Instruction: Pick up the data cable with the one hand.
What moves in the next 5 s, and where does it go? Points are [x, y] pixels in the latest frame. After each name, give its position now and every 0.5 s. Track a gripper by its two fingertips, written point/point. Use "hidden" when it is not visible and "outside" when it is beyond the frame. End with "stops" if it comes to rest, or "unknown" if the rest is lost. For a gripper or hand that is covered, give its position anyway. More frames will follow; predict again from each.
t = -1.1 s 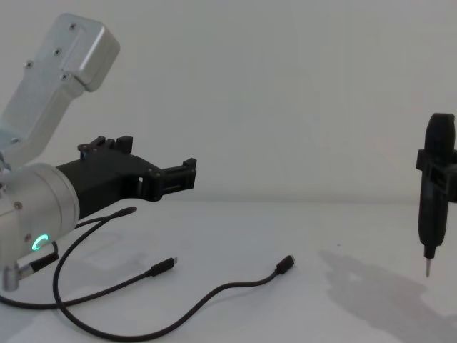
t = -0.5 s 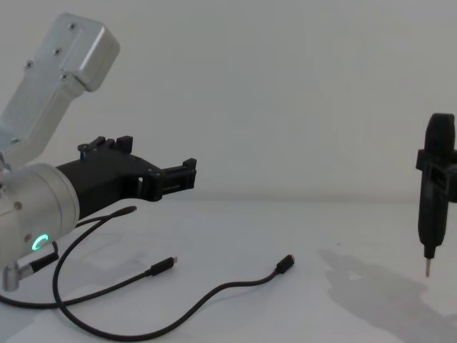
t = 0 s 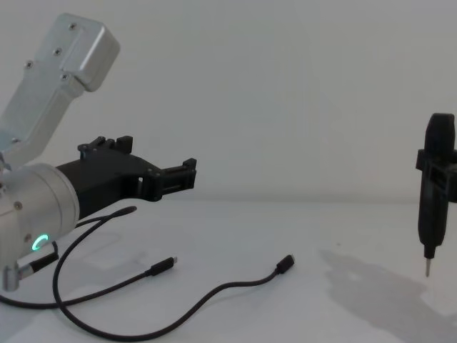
left gripper: [191, 169]/[126, 144] [209, 160]/[146, 134] [225, 159]/[162, 131] [228, 183]/[168, 152] [224, 212]/[167, 177] [232, 255]/[180, 218] [235, 276]/[190, 242] [234, 278]/[198, 251] [233, 281]/[205, 261] [223, 275]/[212, 268] [220, 274]/[213, 269]

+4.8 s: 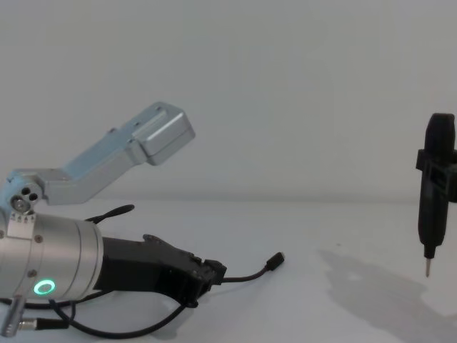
black voltage tester pen: [435, 188] [424, 185] [382, 176] [348, 175] [317, 171] [294, 167] [283, 170] [279, 175] [282, 183] [283, 188] [281, 188]
right gripper: [421, 159]/[453, 159] [411, 157]/[443, 156] [370, 149]/[400, 148] [336, 151]/[363, 149] [305, 149]/[332, 146] [281, 146]/[307, 143] [271, 149]/[295, 146] [267, 155]/[291, 152] [270, 164]/[294, 160] [271, 169]/[295, 166] [269, 169]/[293, 166]

